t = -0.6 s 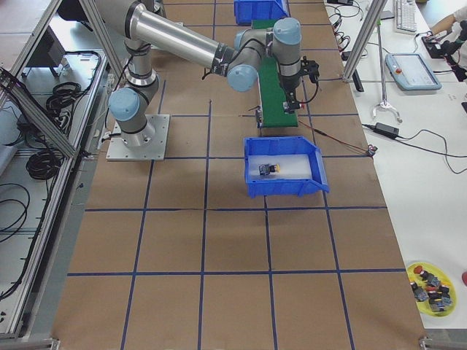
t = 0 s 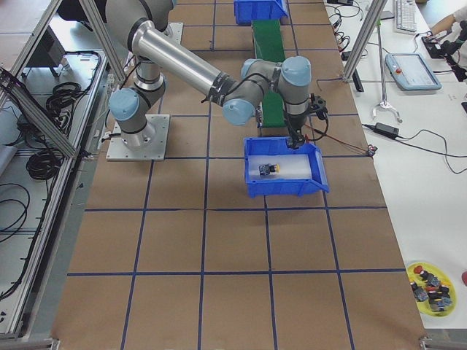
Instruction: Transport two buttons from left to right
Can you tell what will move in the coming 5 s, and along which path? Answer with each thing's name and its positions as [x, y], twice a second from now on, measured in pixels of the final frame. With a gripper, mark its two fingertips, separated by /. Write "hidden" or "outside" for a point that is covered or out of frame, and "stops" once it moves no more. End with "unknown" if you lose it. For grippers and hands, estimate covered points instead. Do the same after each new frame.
red-capped push button: [296, 142] [296, 151] [295, 159] [295, 168] stops
robot's right gripper: [293, 140]/[296, 148] [295, 158]/[298, 166] [291, 163]/[293, 171] [290, 162]/[293, 174] [292, 155]/[297, 173] [297, 128]/[303, 146] [289, 85]/[294, 101] [262, 51]/[262, 67] [243, 47]/[242, 62] stops

